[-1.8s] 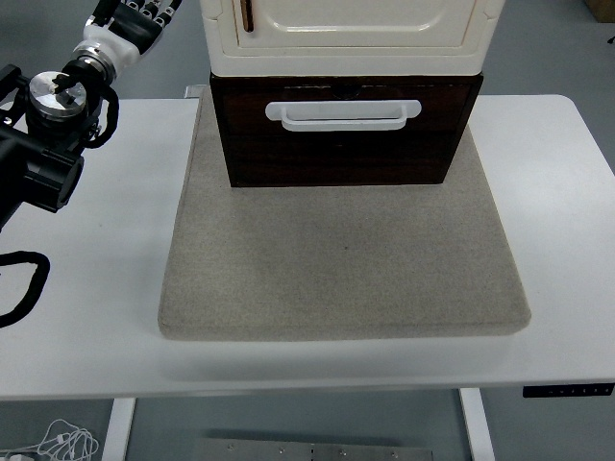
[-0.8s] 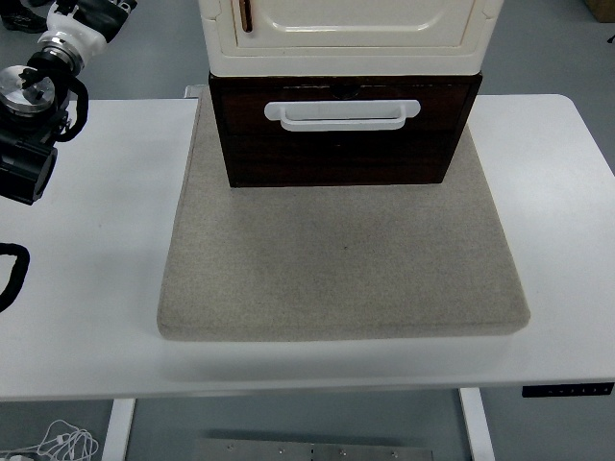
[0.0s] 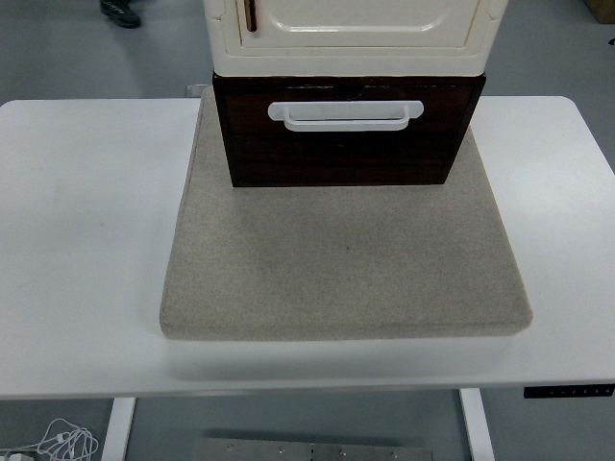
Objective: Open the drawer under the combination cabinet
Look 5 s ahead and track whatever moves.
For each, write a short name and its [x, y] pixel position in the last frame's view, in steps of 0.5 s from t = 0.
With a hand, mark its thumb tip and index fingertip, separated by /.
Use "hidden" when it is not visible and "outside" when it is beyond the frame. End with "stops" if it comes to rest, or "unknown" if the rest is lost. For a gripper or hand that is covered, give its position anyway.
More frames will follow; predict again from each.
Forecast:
left robot hand: outside outside outside outside [386, 85]/[427, 18] [341, 143]/[394, 60] [305, 172]/[360, 101] [321, 171]/[366, 103] [330, 168]/[366, 102] [328, 166]/[361, 101] [333, 176]/[366, 112]

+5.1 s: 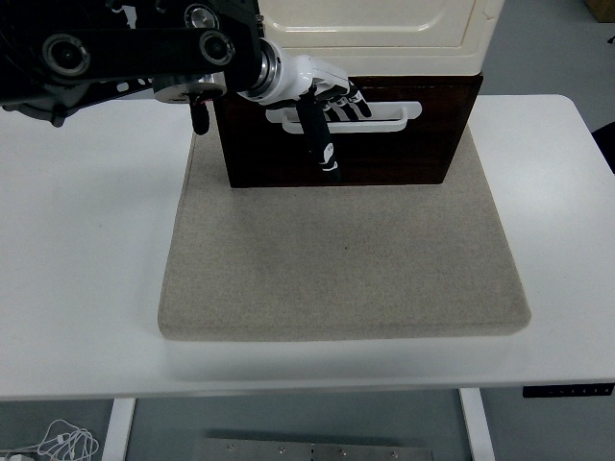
dark wooden drawer with white handle: [345, 113] [345, 113] [347, 117] [349, 124] [350, 128] stops
left robot hand: [336, 180]/[369, 115] [333, 178]/[366, 115] [334, 183]/[370, 121] [341, 193]/[382, 132] [339, 202]/[387, 144] [335, 212]/[391, 156] [339, 207]/[397, 151] [341, 201]/[398, 145] [337, 199]/[391, 144] [332, 201]/[386, 147] [331, 204]/[384, 149]

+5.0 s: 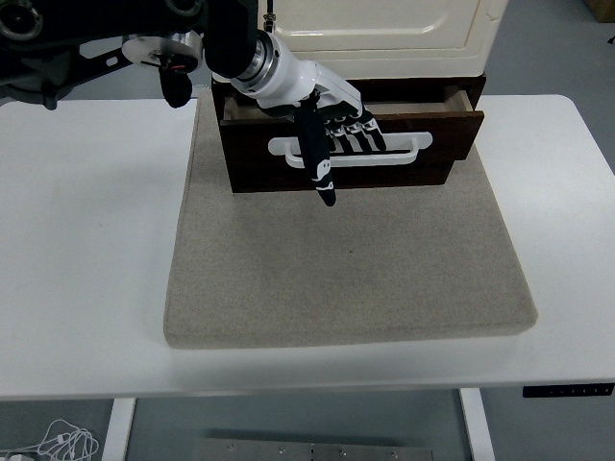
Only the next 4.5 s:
left robot hand: [331, 204]/[383, 149] [332, 212]/[388, 157] [332, 224]/[394, 170] [352, 209]/[420, 154] [454, 41]/[486, 28] outside outside outside outside [102, 1]/[128, 0]

